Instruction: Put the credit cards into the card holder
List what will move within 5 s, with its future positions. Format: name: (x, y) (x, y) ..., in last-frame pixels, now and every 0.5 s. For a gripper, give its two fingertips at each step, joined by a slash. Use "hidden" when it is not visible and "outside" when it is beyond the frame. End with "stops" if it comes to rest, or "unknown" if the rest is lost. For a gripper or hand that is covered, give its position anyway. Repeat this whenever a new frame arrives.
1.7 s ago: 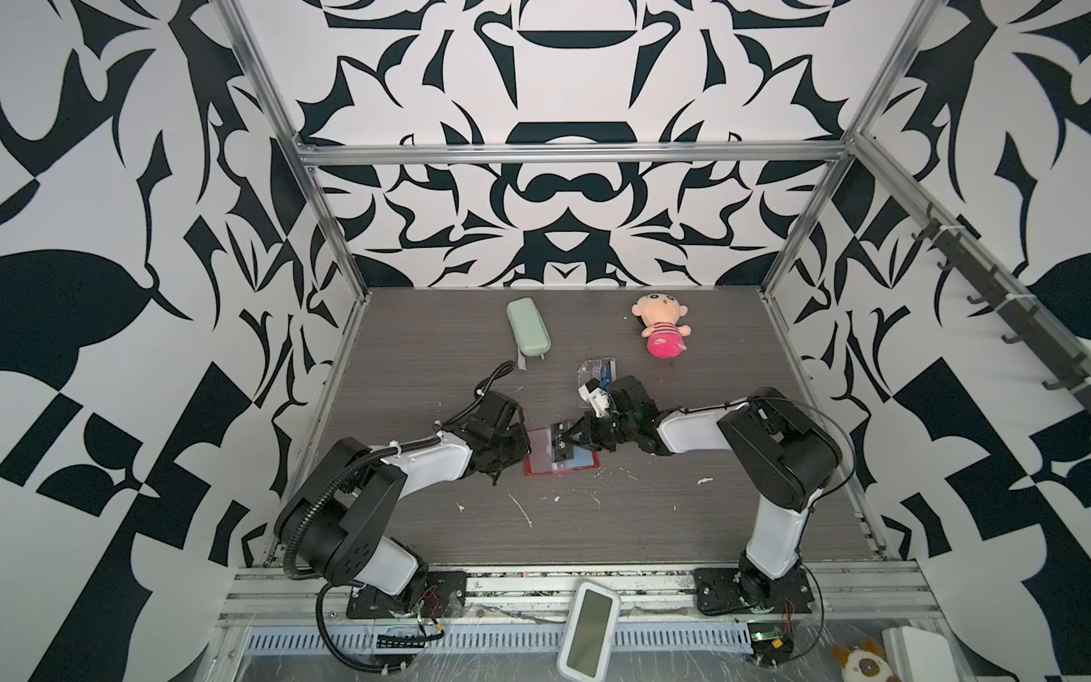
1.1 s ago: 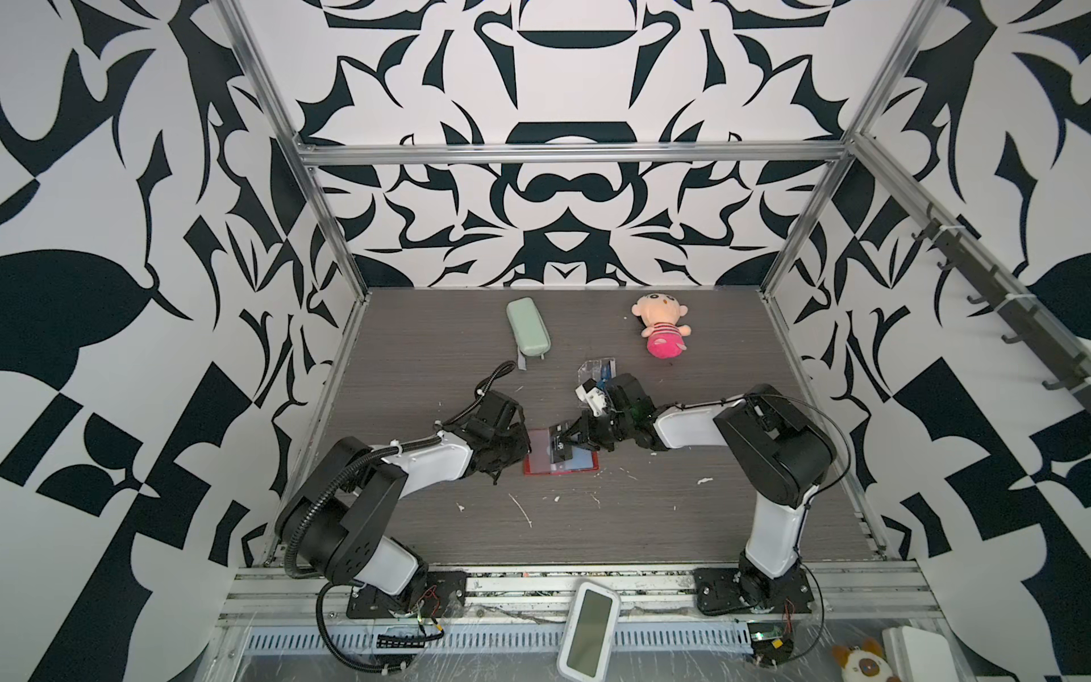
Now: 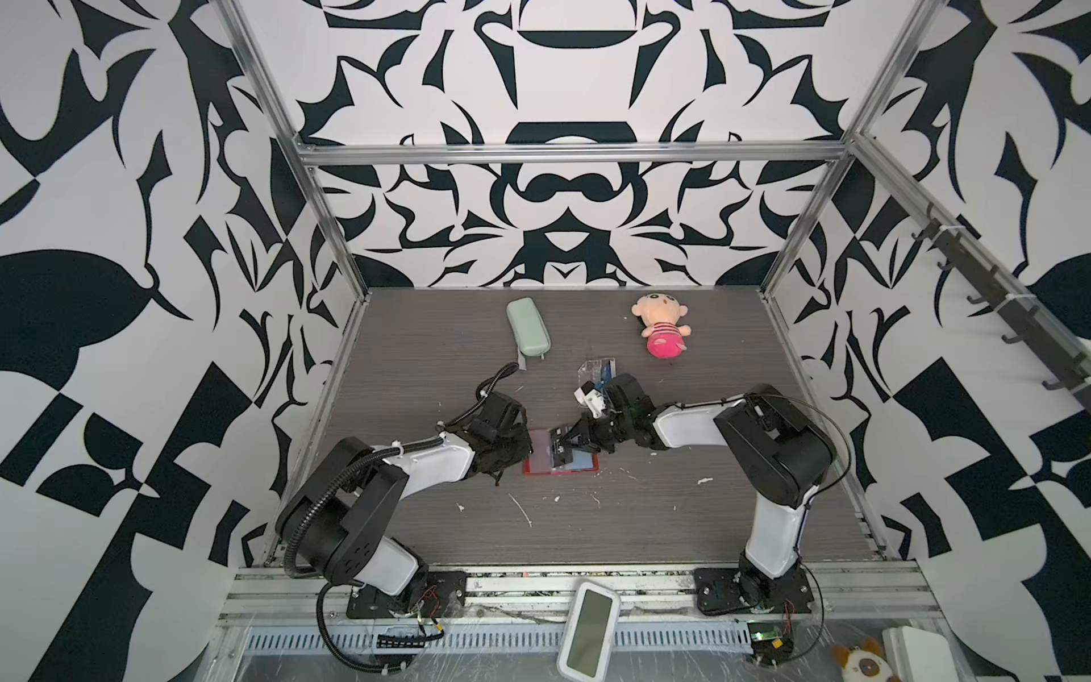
robot's left gripper: (527, 447)/(527, 447) (528, 446)/(528, 446) (529, 445)/(530, 445) (529, 448)/(529, 448) (529, 448)/(529, 448) (529, 448)/(529, 448) (529, 448)/(530, 448) (513, 453)/(532, 447) (551, 443)/(562, 441) (567, 445)/(576, 442) (575, 443)/(581, 440)
robot's right gripper: (560, 444)/(560, 444) (555, 446)/(555, 446) (554, 445)/(559, 447) (564, 444)/(576, 444) (580, 445)/(580, 445) (567, 449)/(567, 449) (560, 452)/(560, 452) (586, 443)/(586, 443) (599, 454)/(599, 454) stops

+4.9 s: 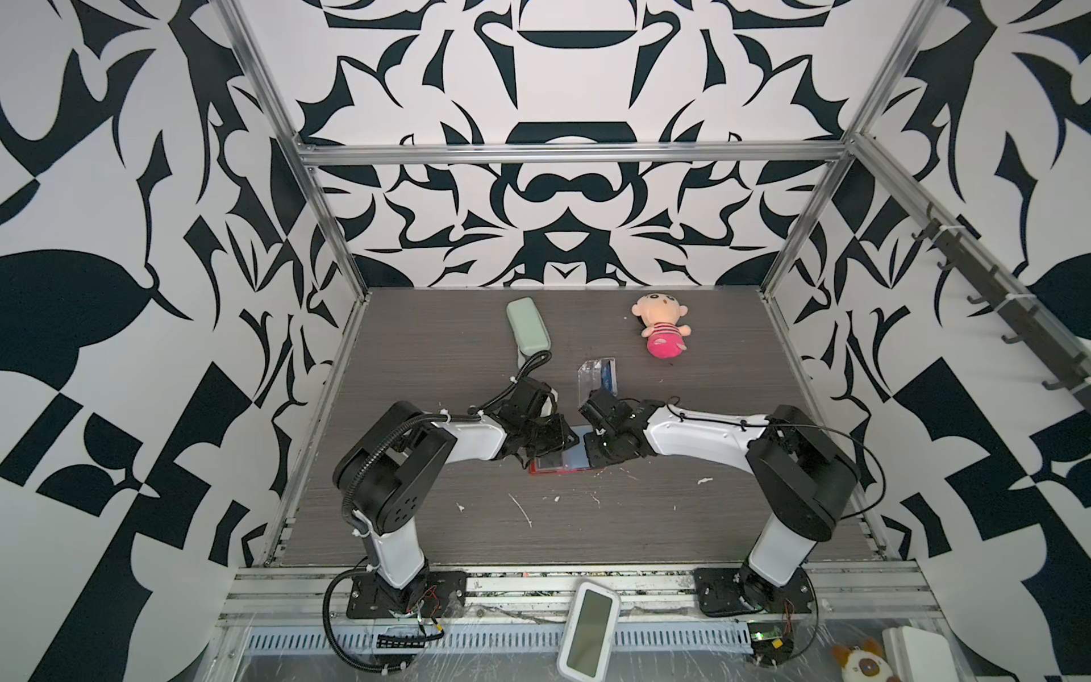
robot's left gripper: (574, 442)/(581, 440) (576, 440)/(576, 440) (575, 435)/(575, 435) (558, 437)/(570, 433) (541, 429)/(548, 427) (542, 443)/(549, 441) (560, 391)/(571, 389) (573, 370)/(587, 367) (576, 371)/(589, 367) (581, 375)/(593, 371) (582, 379)/(592, 375)
robot's right gripper: (598, 454)/(598, 454) (601, 453)/(601, 453) (591, 443)/(591, 443) (571, 443)/(573, 443) (559, 451)/(562, 451) (569, 437)/(573, 436) (611, 397)/(619, 396) (610, 377)/(622, 377) stops

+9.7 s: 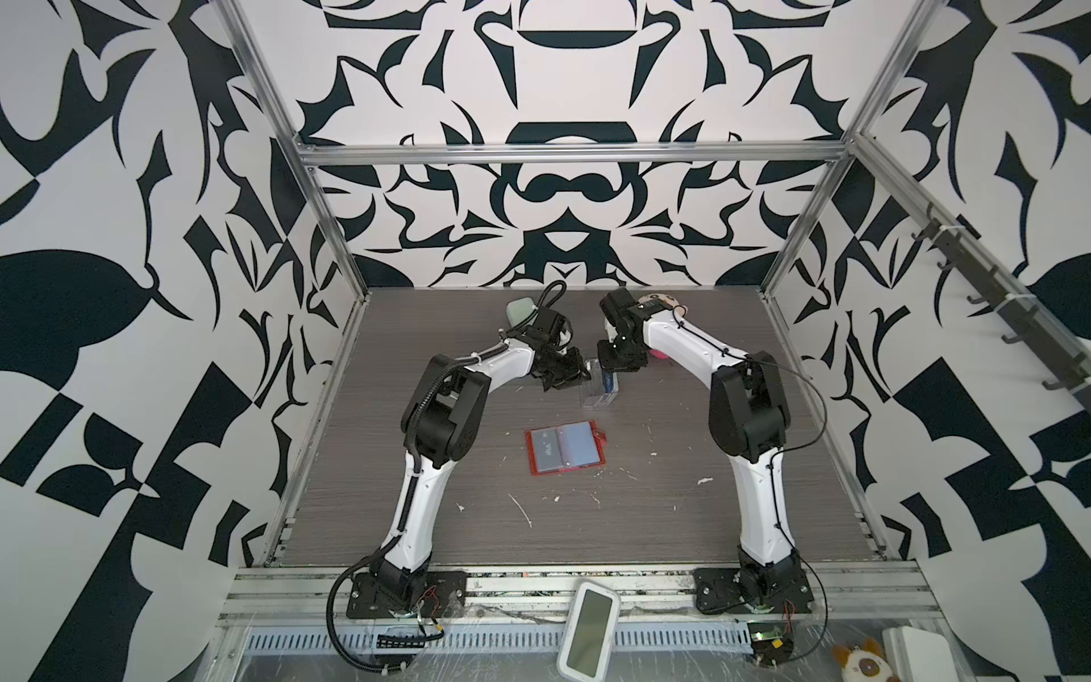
blue credit card: (609, 379) (610, 377) (611, 377) (613, 376) (617, 372) (618, 376) (606, 402) (588, 427) (576, 436) stops
robot's left gripper: (585, 380)/(593, 376) (585, 380)/(593, 376) (585, 379)/(593, 376) (586, 379)/(594, 375) (586, 379)/(595, 375) (579, 385)/(596, 379) (543, 403)/(562, 399) (522, 449)/(536, 444) (532, 446)/(540, 443) stops
robot's right gripper: (607, 369)/(619, 368) (612, 362)/(620, 362) (613, 363)/(619, 363) (616, 363)/(619, 362) (616, 362)/(616, 362) (619, 352)/(619, 352) (608, 395)/(608, 395) (581, 416)/(581, 416) (573, 425)/(573, 425) stops

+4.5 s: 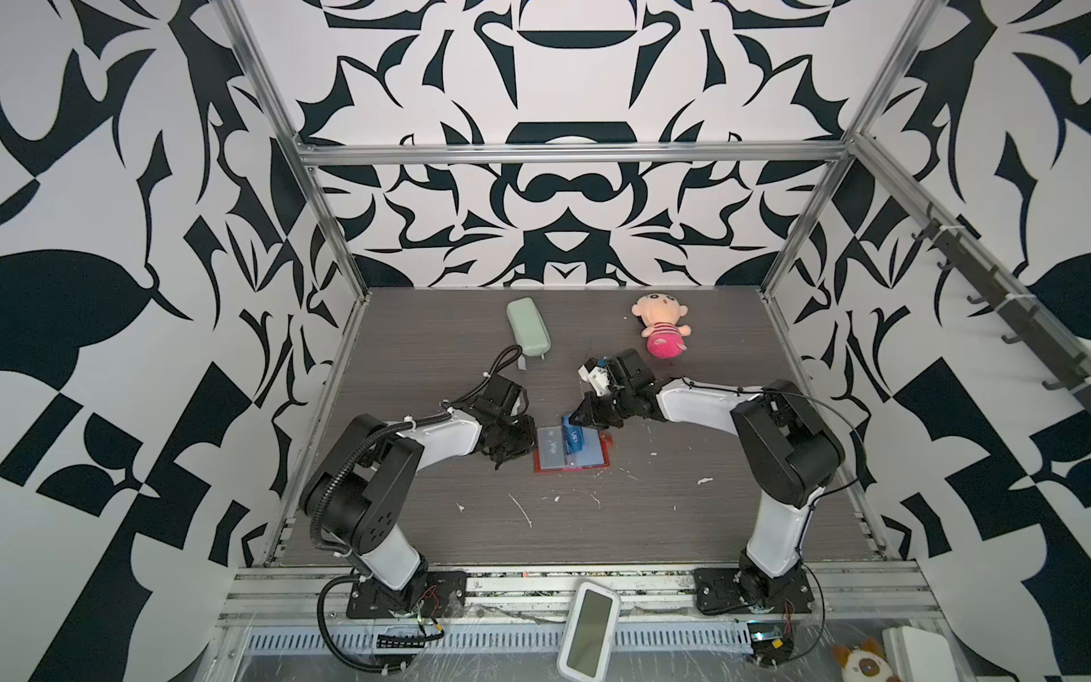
blue credit card: (573, 436) (572, 440) (572, 444) (571, 447) (570, 448) (570, 450) (568, 449) (568, 448) (564, 448) (556, 450) (551, 451)
robot's right gripper: (570, 422)/(570, 422) (573, 427)/(573, 427) (570, 430)/(570, 430) (568, 435)/(568, 435) (564, 436)/(565, 436) (560, 436)/(571, 437) (572, 436)/(590, 433) (584, 437)/(590, 435) (582, 442)/(583, 442) (569, 449)/(569, 449) (565, 449)/(565, 449)

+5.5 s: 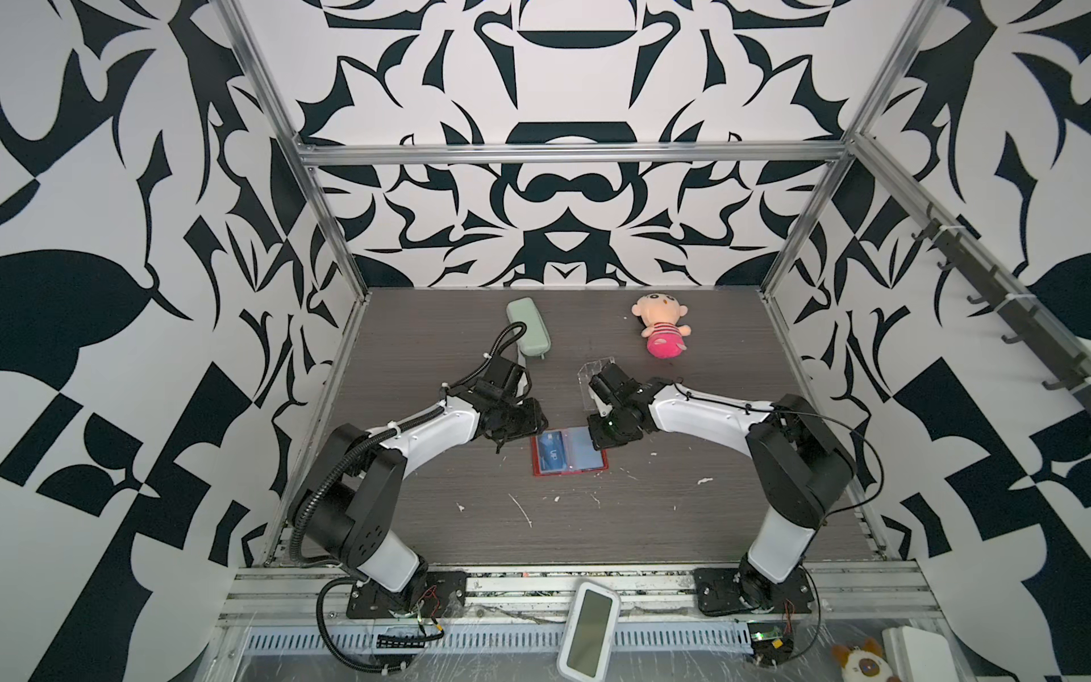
robot's left gripper: (533, 427)/(549, 423) (567, 436)/(581, 434) (573, 441)/(583, 439) (578, 442)/(587, 440) (581, 441)/(582, 441) (580, 440)/(580, 440) (579, 440)/(579, 440) (569, 439)/(581, 436) (549, 425)/(560, 423) (543, 432)/(551, 431) (530, 443)/(539, 441)
robot's right gripper: (598, 440)/(599, 440) (603, 446)/(603, 446) (603, 446)/(603, 446) (603, 446)/(603, 446) (604, 445)/(604, 445) (602, 443)/(602, 443) (597, 445)/(597, 445) (582, 445)/(587, 444) (563, 454)/(570, 453) stops

